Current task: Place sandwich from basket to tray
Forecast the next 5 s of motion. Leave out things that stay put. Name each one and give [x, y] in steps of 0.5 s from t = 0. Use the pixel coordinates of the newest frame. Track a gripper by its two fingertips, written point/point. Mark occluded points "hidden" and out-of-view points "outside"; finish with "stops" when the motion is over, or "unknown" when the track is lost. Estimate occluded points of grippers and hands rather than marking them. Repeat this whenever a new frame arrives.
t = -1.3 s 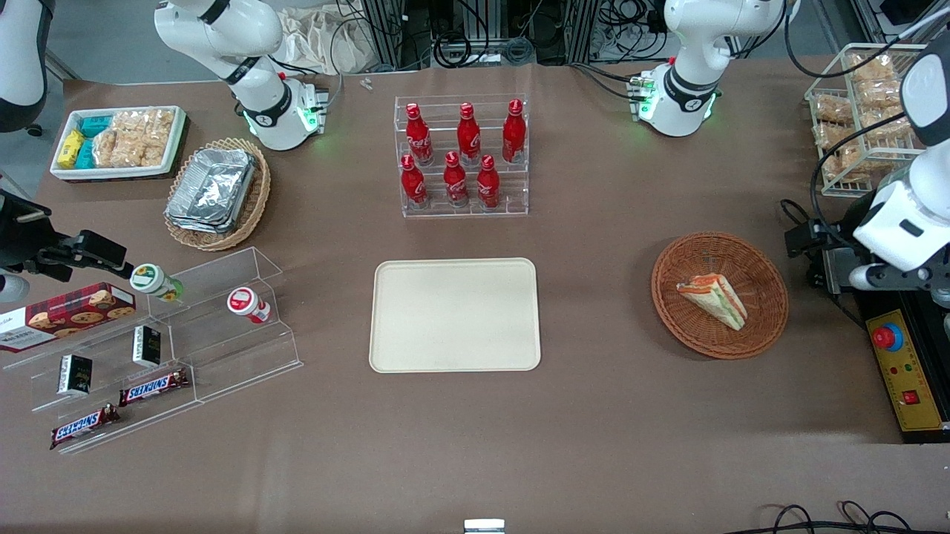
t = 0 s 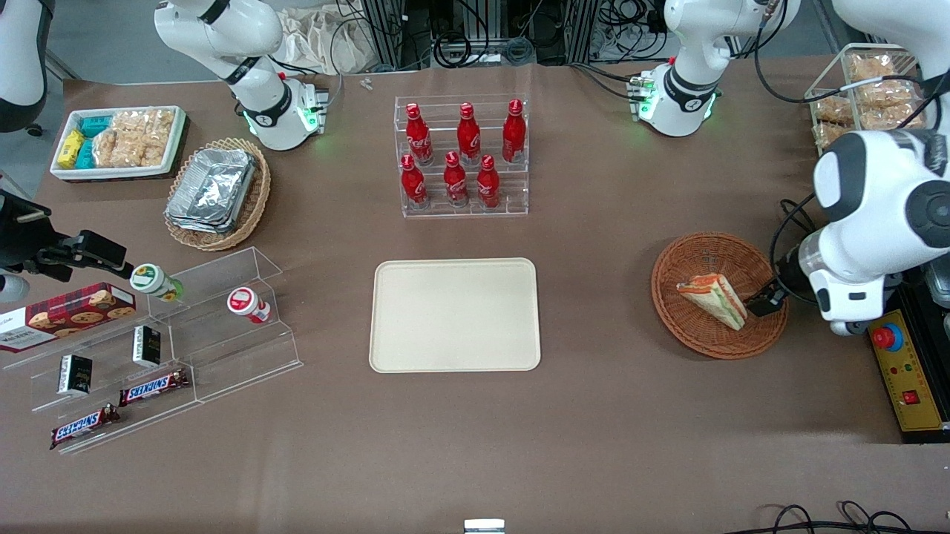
triangular wrapped sandwich: [714, 300] [714, 300] [714, 300] [714, 300] [722, 304] [742, 301] [674, 296] hidden hidden hidden hidden
gripper: [753, 305]/[780, 270] [729, 314]/[749, 279] [716, 315]/[733, 282] [710, 311]/[723, 284] [720, 315]/[724, 303] [759, 308]/[763, 300] [675, 290]/[684, 284] [543, 298]/[552, 296] [518, 304]/[526, 304] [514, 306]/[529, 306] [500, 322]/[541, 319]

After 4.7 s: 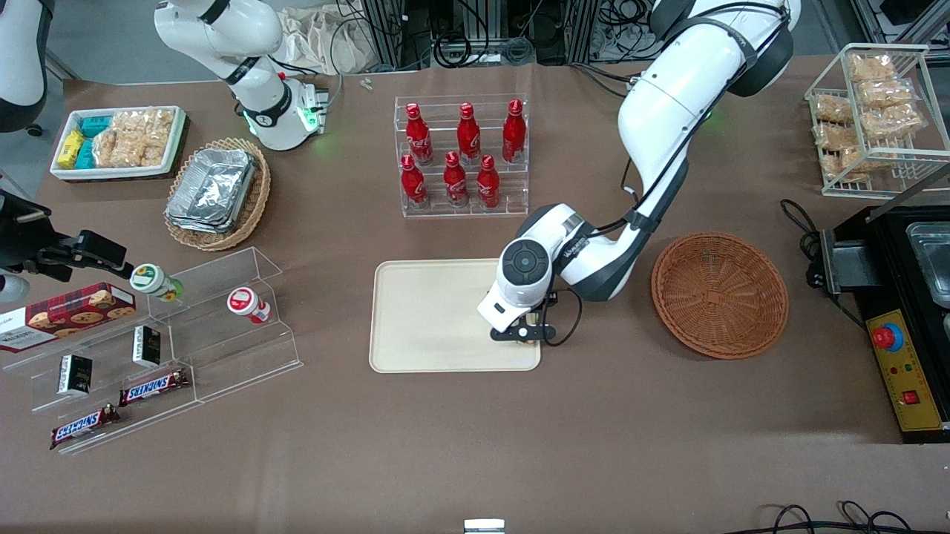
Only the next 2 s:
gripper: [508, 309]/[535, 308] [514, 338]/[558, 332] [652, 352]/[702, 336] [747, 318]/[804, 313] [792, 298]/[850, 299]

